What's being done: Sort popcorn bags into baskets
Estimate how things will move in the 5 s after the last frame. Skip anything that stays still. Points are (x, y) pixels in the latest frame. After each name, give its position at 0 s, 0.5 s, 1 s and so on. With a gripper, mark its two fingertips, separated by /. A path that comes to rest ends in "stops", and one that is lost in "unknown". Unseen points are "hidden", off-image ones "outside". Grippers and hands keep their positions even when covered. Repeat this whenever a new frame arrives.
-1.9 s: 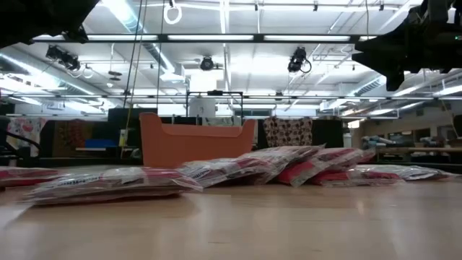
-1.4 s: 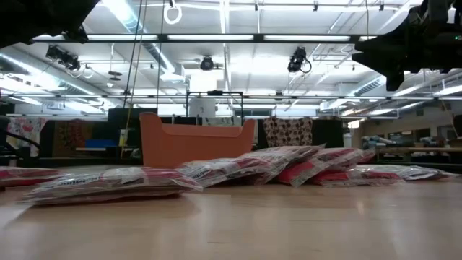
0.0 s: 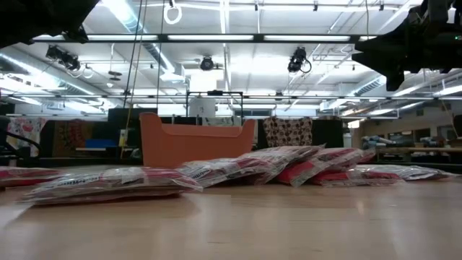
red wrapped popcorn bag: (16, 177) (16, 177) (16, 177) (16, 177) (16, 177) (10, 174) (18, 166) (43, 149) (65, 173) stops
robot's left gripper: outside outside (39, 55)/(32, 49) outside outside outside outside (16, 106)/(16, 106) (93, 127)/(91, 126) (75, 141)/(67, 141) (60, 150)/(47, 162)

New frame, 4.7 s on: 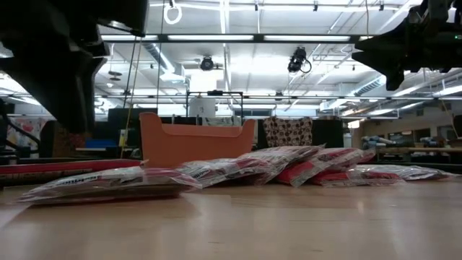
red wrapped popcorn bag: (65, 173) (65, 173) (64, 173) (67, 142) (147, 81) (201, 103) hidden hidden hidden hidden hidden
red wrapped popcorn bag: (110, 185) (110, 185) (110, 185) (110, 185) (110, 185) (110, 185) (110, 185) (110, 185) (110, 185) (110, 186) (112, 170)
robot's left gripper: (87, 129)/(79, 135) (68, 147)/(55, 163) (44, 171)/(32, 189) (33, 149)/(32, 150) (148, 65)/(148, 65) (201, 92)/(201, 92) (198, 120)/(198, 122) (174, 118)/(158, 117) (114, 139)/(70, 149) (147, 174)/(118, 183) (119, 178)/(117, 178)

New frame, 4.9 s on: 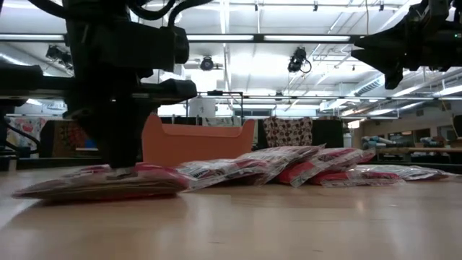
red wrapped popcorn bag: (105, 183) (137, 121) (196, 100) hidden hidden hidden hidden hidden hidden hidden hidden
red wrapped popcorn bag: (219, 172) (202, 177) (202, 177) (202, 177) (202, 177) (202, 177) (202, 177) (202, 177) (201, 176) (198, 175) (188, 174)
red wrapped popcorn bag: (273, 163) (273, 163) (273, 163) (273, 163) (273, 163) (273, 163) (273, 163) (273, 163) (271, 163) (269, 164) (261, 165)
robot's left gripper: (122, 182)/(118, 183) (152, 101)/(151, 101) (200, 85)/(200, 85) (198, 103)/(198, 103) (194, 110)/(195, 112) (217, 96)/(211, 95) (200, 145)/(178, 149) (175, 162)/(145, 170) (190, 161)/(168, 167) (198, 177)/(177, 180) (182, 176)/(181, 176)

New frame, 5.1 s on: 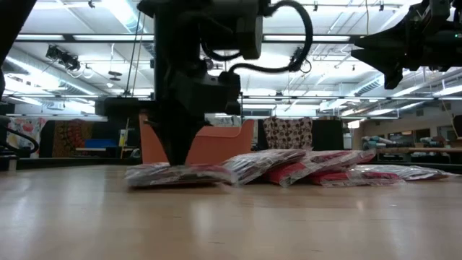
red wrapped popcorn bag: (180, 175) (176, 177) (177, 177) (184, 176) (192, 176) (200, 142) (207, 99) (222, 82) (204, 108) hidden hidden
red wrapped popcorn bag: (256, 165) (250, 166) (248, 167) (250, 166) (252, 166) (244, 168) (233, 169) (213, 174) stops
red wrapped popcorn bag: (308, 167) (307, 167) (306, 167) (306, 167) (306, 167) (306, 167) (305, 167) (295, 168) stops
robot's left gripper: (178, 171)/(177, 172) (180, 145)/(176, 146) (143, 160)/(112, 168) (140, 170)/(118, 182) (140, 180)/(134, 184) (150, 152)/(150, 152) (175, 85)/(175, 85) (199, 72)/(199, 72) (189, 98)/(189, 98) (177, 118)/(178, 119) (213, 104)/(206, 105)

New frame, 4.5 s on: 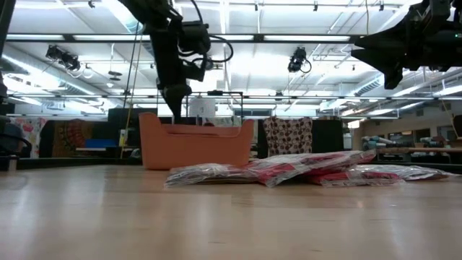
red wrapped popcorn bag: (213, 174) (211, 174) (210, 174) (209, 169) (211, 145) (207, 108) (198, 122) hidden hidden hidden hidden
red wrapped popcorn bag: (295, 168) (295, 168) (294, 168) (293, 168) (287, 168) (284, 168) (282, 168) (282, 168) (282, 168) (277, 168) (272, 169)
robot's left gripper: (177, 118)/(178, 119) (213, 104)/(206, 105) (221, 151)/(201, 159) (214, 172)/(195, 176) (204, 159)/(203, 159) (215, 95)/(215, 95) (197, 116)/(197, 116) (207, 121)/(208, 121) (240, 122)/(237, 124) (262, 143)/(248, 152) (262, 173)/(246, 181)

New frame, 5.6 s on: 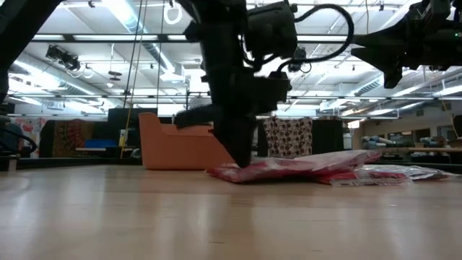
red wrapped popcorn bag: (265, 170) (242, 111) (210, 88) hidden hidden hidden hidden hidden hidden hidden hidden
red wrapped popcorn bag: (328, 160) (324, 163) (323, 164) (323, 164) (323, 164) (323, 164) (323, 164) (315, 152) (277, 104) (214, 78) (198, 111)
robot's left gripper: (248, 168)/(248, 169) (240, 113)/(240, 113) (197, 89)/(197, 89) (193, 113)/(194, 113) (224, 111)/(224, 111) (271, 134)/(264, 140) (286, 157)/(275, 174) (283, 164)/(282, 166) (246, 96)/(246, 96) (187, 75)/(187, 75) (181, 110)/(181, 110)

